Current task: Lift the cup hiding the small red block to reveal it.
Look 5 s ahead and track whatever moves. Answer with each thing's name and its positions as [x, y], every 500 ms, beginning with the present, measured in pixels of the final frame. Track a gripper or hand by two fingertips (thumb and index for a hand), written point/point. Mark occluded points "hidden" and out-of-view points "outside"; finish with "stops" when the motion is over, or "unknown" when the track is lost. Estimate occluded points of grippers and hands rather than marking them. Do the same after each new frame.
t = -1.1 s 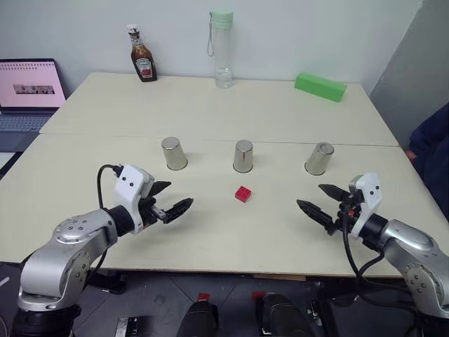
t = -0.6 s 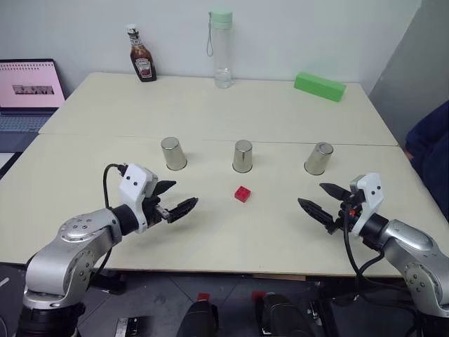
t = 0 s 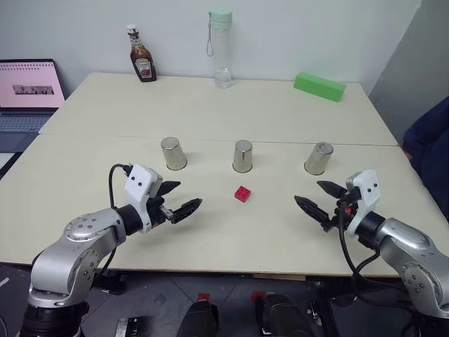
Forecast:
steel cup: [243, 157] [243, 157] [241, 164] [241, 183] [245, 157] [241, 154] [216, 146] [179, 155] stops
steel cup: [174, 154] [174, 154] [174, 154] [174, 154] [174, 154] [180, 156] [213, 162] [246, 156] stops
left gripper: [181, 183]/[202, 199] [181, 180]/[203, 197] [182, 180]/[203, 197] [182, 181]/[203, 197] [184, 180]/[204, 197] [183, 179]/[204, 196] [182, 178]/[203, 196] [177, 176]/[198, 192] [154, 174]/[180, 187] [150, 172]/[177, 185] [162, 156]/[188, 164]
right gripper: [316, 182]/[294, 196] [315, 181]/[293, 195] [315, 183]/[292, 197] [316, 184]/[294, 198] [317, 184]/[294, 198] [315, 183]/[291, 197] [316, 183]/[293, 196] [317, 182]/[293, 196] [308, 181]/[286, 197] [301, 183]/[281, 201] [297, 184]/[277, 202]
human hand on the left: outside [338, 125]/[327, 126] [251, 170]/[230, 165] [252, 189]/[229, 189] [255, 165]/[234, 164] [251, 161]/[230, 160] [225, 148]/[208, 145] [189, 167]/[168, 160] [188, 168]/[168, 159] [334, 126]/[325, 126] outside
human hand on the right: outside outside outside outside outside [174, 120]/[170, 136] [209, 151]/[198, 159] [250, 152]/[233, 159] [247, 159]/[228, 165] outside outside

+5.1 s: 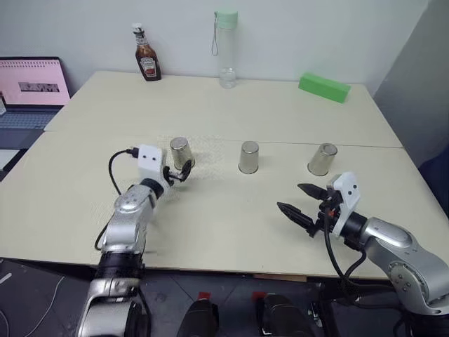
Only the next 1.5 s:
steel cup: [182, 153] [183, 151] [169, 145] [147, 143]
left gripper: [164, 153]/[191, 160] [170, 150]/[193, 152] [159, 148]/[180, 150] [138, 146]/[160, 147]
right gripper: [297, 185]/[276, 202] [300, 179]/[278, 197] [302, 177]/[280, 194] [304, 178]/[281, 194]

